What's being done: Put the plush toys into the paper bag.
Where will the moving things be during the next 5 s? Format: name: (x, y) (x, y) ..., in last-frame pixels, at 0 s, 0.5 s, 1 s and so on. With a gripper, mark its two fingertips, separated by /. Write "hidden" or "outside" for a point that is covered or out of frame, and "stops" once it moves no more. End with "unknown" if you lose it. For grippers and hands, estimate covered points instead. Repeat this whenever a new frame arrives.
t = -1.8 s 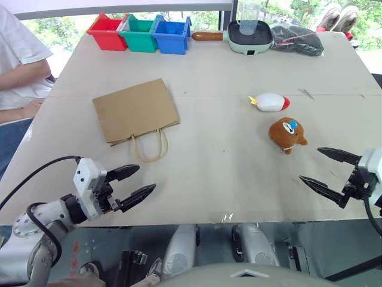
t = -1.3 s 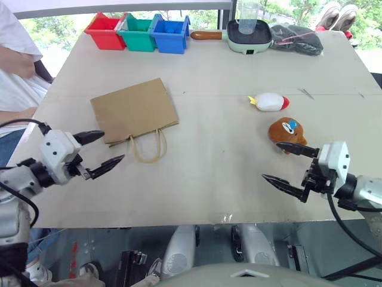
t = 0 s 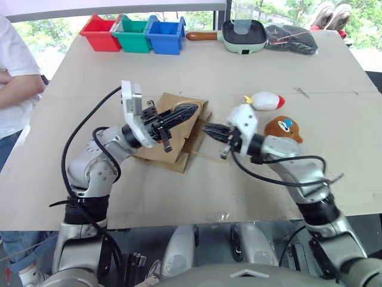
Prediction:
brown paper bag: (170, 132) (172, 132) (173, 131) (173, 132) (173, 131) (171, 129) (167, 130) (164, 132) (165, 130) (169, 128) (202, 117)
brown bear plush toy: (283, 132) (282, 132) (284, 132) (285, 133) (278, 131) (228, 130) (184, 133) (177, 136) (177, 133) (179, 129) (203, 117)
white plush toy with yellow crown: (265, 101) (263, 100) (266, 101) (267, 101) (266, 101) (265, 101) (266, 101) (266, 101) (265, 101) (268, 99) (284, 51)
left gripper: (197, 105)/(198, 108) (187, 80)/(189, 83) (174, 79)/(177, 81) (184, 87)/(186, 88) (187, 87)/(189, 88) (195, 85)/(197, 87) (198, 88)/(200, 90) (188, 88)/(190, 90) (182, 79)/(184, 81) (181, 71)/(184, 73) (183, 46)/(186, 48)
right gripper: (205, 126)/(203, 129) (186, 146)/(185, 149) (204, 134)/(195, 148) (277, 109)/(253, 126) (276, 118)/(267, 126) (228, 121)/(225, 126) (184, 127)/(181, 132) (193, 120)/(186, 135) (240, 101)/(232, 115) (266, 93)/(260, 102) (283, 48)/(278, 58)

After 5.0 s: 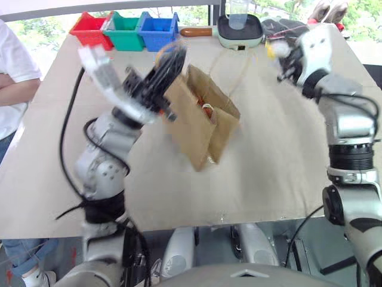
brown paper bag: (202, 117) (202, 124) (202, 124) (201, 124) (200, 124) (203, 126) (201, 126) (197, 124) (188, 125) (184, 125) (194, 122)
brown bear plush toy: (203, 117) (202, 124) (202, 124) (202, 124) (201, 126) (201, 125) (198, 126) (195, 127) (186, 128) (182, 128) (196, 124)
white plush toy with yellow crown: (284, 51) (223, 58) (216, 34) (204, 26) (183, 68) (182, 87) (188, 101) (193, 117) (184, 122) (180, 122) (188, 116)
left gripper: (183, 46)/(186, 48) (172, 101)/(174, 103) (177, 95)/(179, 97) (180, 89)/(182, 91) (174, 90)/(177, 92) (158, 86)/(160, 87) (146, 80)/(149, 81) (141, 78)/(144, 79) (134, 74)/(137, 76) (135, 70)/(138, 71) (166, 63)/(168, 65)
right gripper: (283, 48)/(278, 58) (233, 52)/(222, 63) (225, 23)/(218, 29) (215, 13)/(211, 16) (194, 62)/(189, 67) (191, 83)/(187, 87) (196, 94)/(191, 102) (200, 102)/(189, 121) (246, 61)/(233, 78) (215, 76)/(209, 83) (207, 85)/(202, 88)

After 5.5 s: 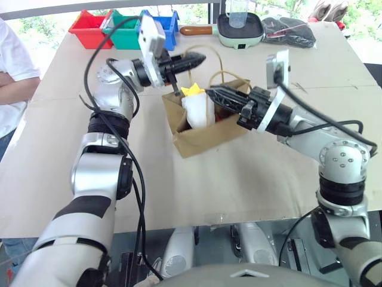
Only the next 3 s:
brown paper bag: (207, 118) (216, 119) (223, 120) (226, 112) (232, 109) (230, 111) (228, 113)
brown bear plush toy: (215, 118) (220, 120) (224, 121) hidden hidden hidden hidden
white plush toy with yellow crown: (198, 108) (210, 109) (218, 110) (218, 99) (223, 87) (227, 91) (230, 94)
left gripper: (204, 56)/(206, 58) (181, 82)/(185, 91) (175, 108)/(183, 124) (196, 115)/(205, 137) (205, 114)/(207, 115) (184, 118)/(190, 128) (162, 123)/(173, 140)
right gripper: (209, 87)/(205, 90) (230, 115)/(225, 124) (228, 145)/(226, 148) (207, 135)/(205, 139) (213, 133)/(210, 136) (259, 132)/(248, 146) (305, 131)/(285, 156)

